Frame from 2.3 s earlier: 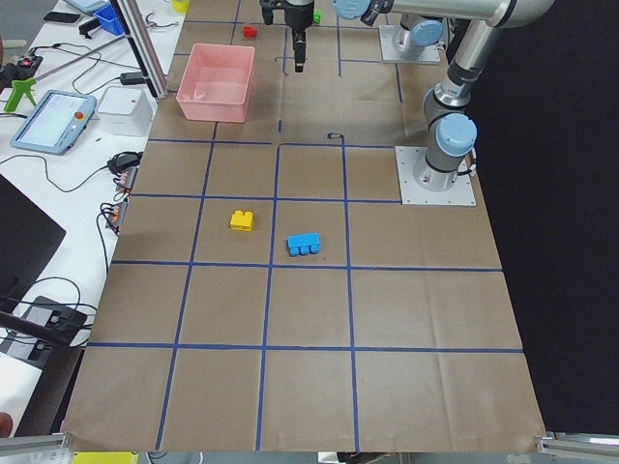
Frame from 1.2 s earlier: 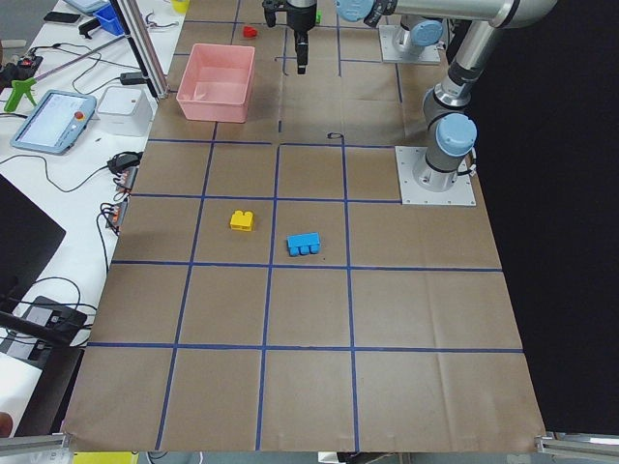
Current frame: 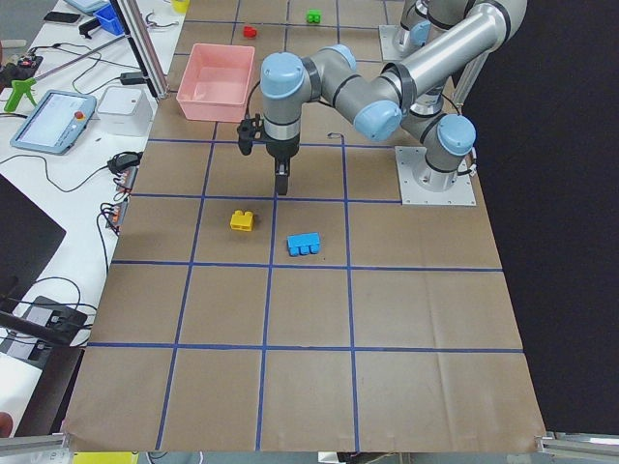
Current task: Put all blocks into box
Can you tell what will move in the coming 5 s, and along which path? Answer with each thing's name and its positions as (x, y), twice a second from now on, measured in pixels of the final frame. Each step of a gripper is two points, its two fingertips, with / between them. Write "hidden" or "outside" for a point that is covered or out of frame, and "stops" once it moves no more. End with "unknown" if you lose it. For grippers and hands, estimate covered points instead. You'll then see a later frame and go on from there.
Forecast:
blue toy block: (304, 245) (304, 245) (304, 245) (304, 245) (304, 245) (304, 245) (304, 245) (304, 241) (304, 236) (295, 215) (261, 157)
robot's left gripper: (283, 194)/(284, 167) (293, 229)/(293, 201) (300, 233)/(299, 207) (292, 249)/(291, 223) (289, 256)/(288, 231) (292, 258)/(290, 233) (297, 256)/(295, 232) (298, 254)/(297, 235) (301, 251)/(300, 235) (290, 232)/(290, 216) (250, 174)/(253, 158)
robot's right gripper: outside outside outside outside outside (310, 12)/outside (313, 19)/(312, 6) (313, 23)/(312, 11) (313, 24)/(312, 13) (314, 21)/(313, 13) (306, 0)/outside

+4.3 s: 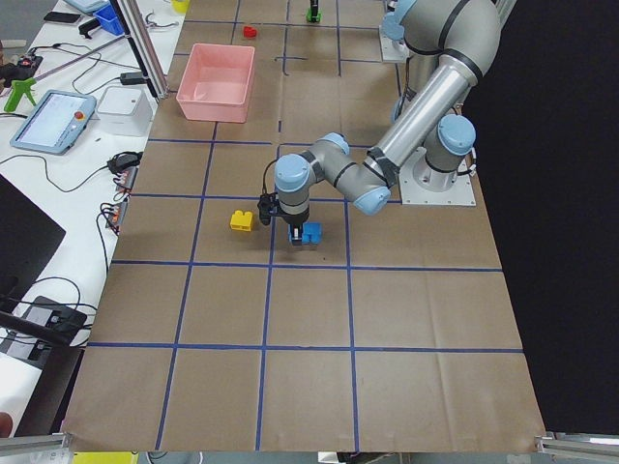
blue toy block: (305, 233) (271, 175) (244, 126) (233, 103) (222, 81) (225, 97) (226, 102) stops
green toy block: (313, 15) hidden hidden hidden hidden hidden hidden hidden (236, 98) stops
robot's left gripper: (297, 241)/(297, 225) (263, 195)/(265, 179) (230, 125)/(234, 110) (212, 77)/(215, 64) (213, 84)/(216, 73) (215, 89)/(218, 76) (203, 82)/(207, 64) (194, 95)/(197, 74) (195, 141)/(198, 118) (217, 189)/(224, 164) (230, 215)/(236, 191)
robot's right gripper: (314, 22)/(313, 14) (311, 8)/(310, 0) outside outside (244, 14)/(241, 10) (228, 33)/(224, 30) (228, 40)/(221, 36) (230, 29)/(224, 24) (246, 5)/outside (256, 5)/outside (247, 25)/(249, 12)

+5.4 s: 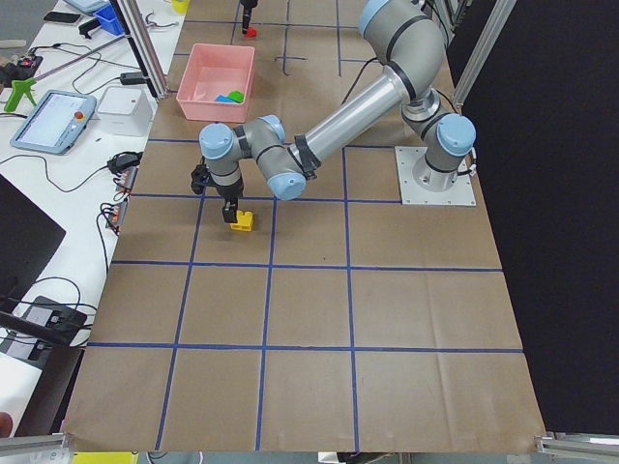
yellow toy block: (242, 220) (242, 220) (242, 220) (241, 218) (236, 207) (230, 193) (217, 152) (215, 121) (213, 91) (216, 81) (222, 83)
red toy block: (250, 32) (250, 32) (250, 32) (248, 29) (243, 18) (236, 12) (225, 39) (227, 59) (229, 78) (230, 85) (230, 85)
robot's left gripper: (235, 222)/(240, 198) (240, 227)/(244, 204) (244, 231)/(248, 209) (244, 230)/(246, 215) (239, 227)/(242, 212) (234, 205)/(237, 189) (219, 162)/(223, 146) (214, 119)/(215, 105) (214, 95)/(214, 82) (221, 87)/(220, 75) (226, 91)/(224, 81)
robot's right gripper: (245, 35)/(247, 22) (248, 38)/(250, 25) (250, 39)/(252, 28) (249, 35)/(250, 31) (246, 20)/(247, 15) (237, 17)/(238, 13) (225, 46)/(227, 44) (224, 58)/(229, 55) (227, 49)/(232, 43) (257, 16)/(257, 6) outside

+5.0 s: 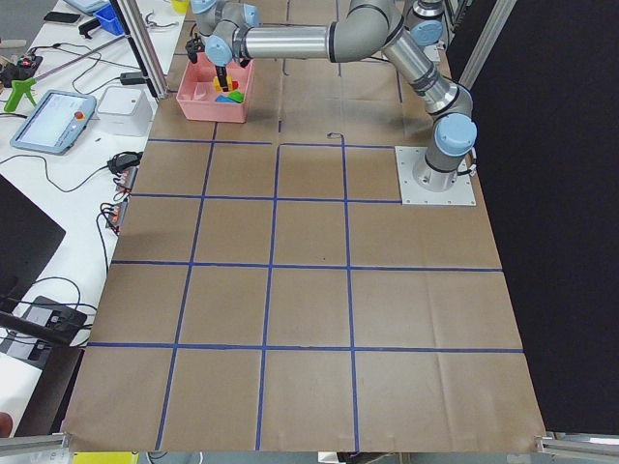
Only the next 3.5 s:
robot's left gripper: (226, 91)/(225, 80) (224, 81)/(222, 65) (224, 71)/(225, 53) (248, 77)/(251, 57) (274, 75)/(278, 55) (282, 76)/(285, 56) stops

